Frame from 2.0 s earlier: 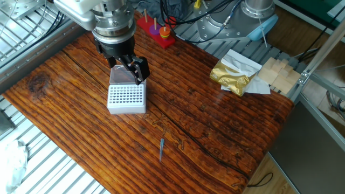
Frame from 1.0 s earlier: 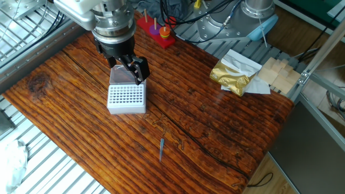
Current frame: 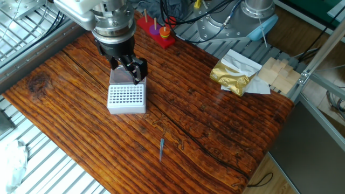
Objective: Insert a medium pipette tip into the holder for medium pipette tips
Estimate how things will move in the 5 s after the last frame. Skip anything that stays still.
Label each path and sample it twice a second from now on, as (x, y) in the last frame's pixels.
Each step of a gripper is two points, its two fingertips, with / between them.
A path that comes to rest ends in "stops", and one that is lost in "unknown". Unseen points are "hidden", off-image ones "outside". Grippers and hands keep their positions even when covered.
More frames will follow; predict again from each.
gripper: (126, 77)/(125, 76) (119, 84)/(118, 84) (117, 86)/(117, 85) (119, 85)/(118, 84) (121, 85)/(120, 85) (135, 88)/(135, 88) (160, 109)/(159, 109) (169, 124)/(169, 124) (163, 139)/(162, 139) (158, 147)/(158, 147) (157, 145)/(157, 145)

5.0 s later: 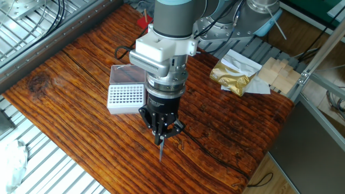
gripper: (159, 141)/(159, 141) (158, 142)/(158, 142) (161, 143)/(160, 143) (161, 144)/(161, 144) (160, 144)/(160, 144) (167, 148)/(167, 147) (173, 151)/(173, 150) (178, 149)/(178, 149) (186, 145)/(186, 145) (191, 143)/(190, 143) (189, 142)/(189, 142)

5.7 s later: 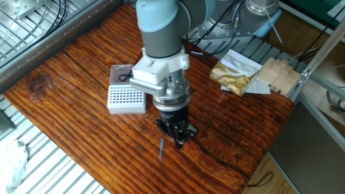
gripper: (181, 146)/(180, 146) (171, 145)/(170, 145) (166, 147)/(166, 147) (160, 144)/(160, 144) (164, 144)/(164, 144) (168, 144)/(156, 140) (167, 147)/(155, 144) (164, 153)/(153, 150) (156, 161)/(145, 158) (154, 158)/(144, 156) (157, 154)/(149, 152)

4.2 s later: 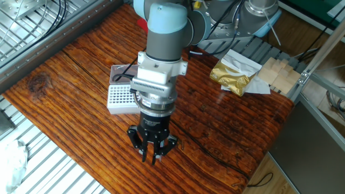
gripper: (155, 161)/(145, 158) (154, 157)/(144, 154) (159, 153)/(151, 151) (163, 148)/(156, 146) (164, 145)/(157, 143) (165, 144)/(157, 142) (165, 143)/(158, 141) (165, 143)/(158, 141) (164, 144)/(158, 142) (164, 146)/(158, 143) (161, 146)/(154, 143)

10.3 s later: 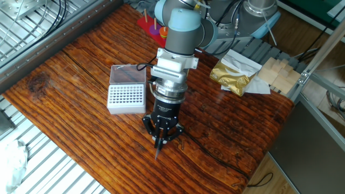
translucent blue pipette tip: (158, 149) (157, 149) (157, 149) (157, 150) (157, 152) (156, 155) (154, 159) (156, 157) (158, 154) (159, 150) (160, 145)
gripper: (161, 148)/(155, 146) (159, 147)/(156, 146) (159, 147)/(156, 146) (158, 148)/(158, 148) (159, 149)/(158, 149) (158, 150)/(157, 150) (156, 155)/(156, 155) (155, 154)/(155, 154) (159, 151)/(159, 151) (161, 148)/(160, 147) (161, 142)/(161, 142)

